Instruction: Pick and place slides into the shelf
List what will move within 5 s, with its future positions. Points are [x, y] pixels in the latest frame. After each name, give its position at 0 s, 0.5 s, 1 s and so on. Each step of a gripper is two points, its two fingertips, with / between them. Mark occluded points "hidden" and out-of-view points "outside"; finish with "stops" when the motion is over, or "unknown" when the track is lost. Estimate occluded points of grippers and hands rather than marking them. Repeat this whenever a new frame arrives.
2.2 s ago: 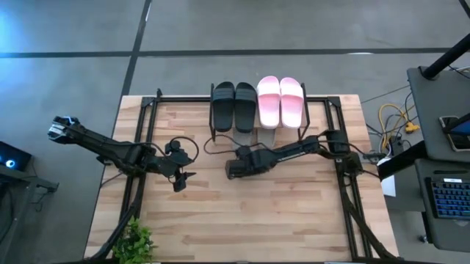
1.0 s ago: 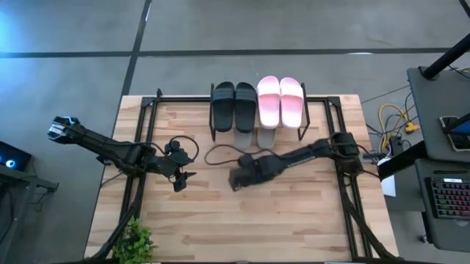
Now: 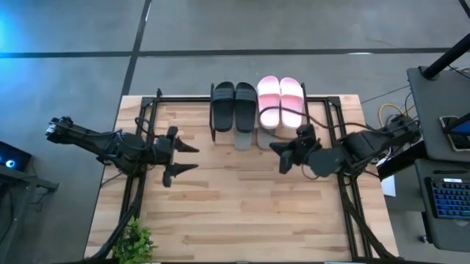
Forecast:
robot's left gripper: [198, 150]/[197, 163] [199, 161]/[196, 174] [204, 162]/[200, 174] [197, 152]/[193, 164] [197, 150]/[193, 160] [202, 152]/[196, 162] [208, 151]/[203, 161] [209, 138]/[206, 146] [208, 131]/[206, 139] [198, 135]/[197, 143] [196, 138]/[196, 146]
robot's right gripper: [270, 145]/[270, 145] [242, 174]/[242, 173] [250, 160]/[250, 160] [293, 147]/[293, 146] [316, 144]/[316, 144] [314, 150]/[314, 150] [323, 161]/[322, 160] [315, 157]/[315, 157] stops

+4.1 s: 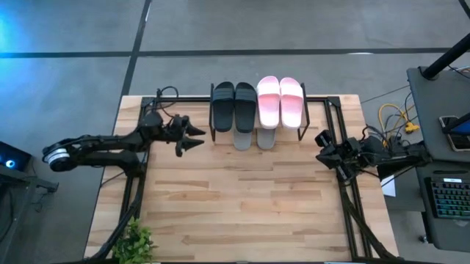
robot's left gripper: [206, 132]/[205, 140] [197, 135]/[196, 143] [195, 139]/[196, 147] [193, 140]/[193, 148] [190, 137]/[189, 144] [194, 137]/[192, 148] [184, 148]/[181, 158] [184, 153]/[183, 162] [187, 150]/[186, 160] [186, 148]/[186, 158] [186, 145]/[188, 154]
robot's right gripper: [317, 157]/[317, 157] [314, 157]/[313, 157] [314, 157]/[313, 157] [313, 156]/[313, 156] [313, 155]/[312, 154] [312, 153]/[312, 153] [312, 153]/[312, 153] [312, 152]/[312, 152] [311, 153]/[311, 152] [303, 159]/[303, 158] [300, 166]/[300, 166]

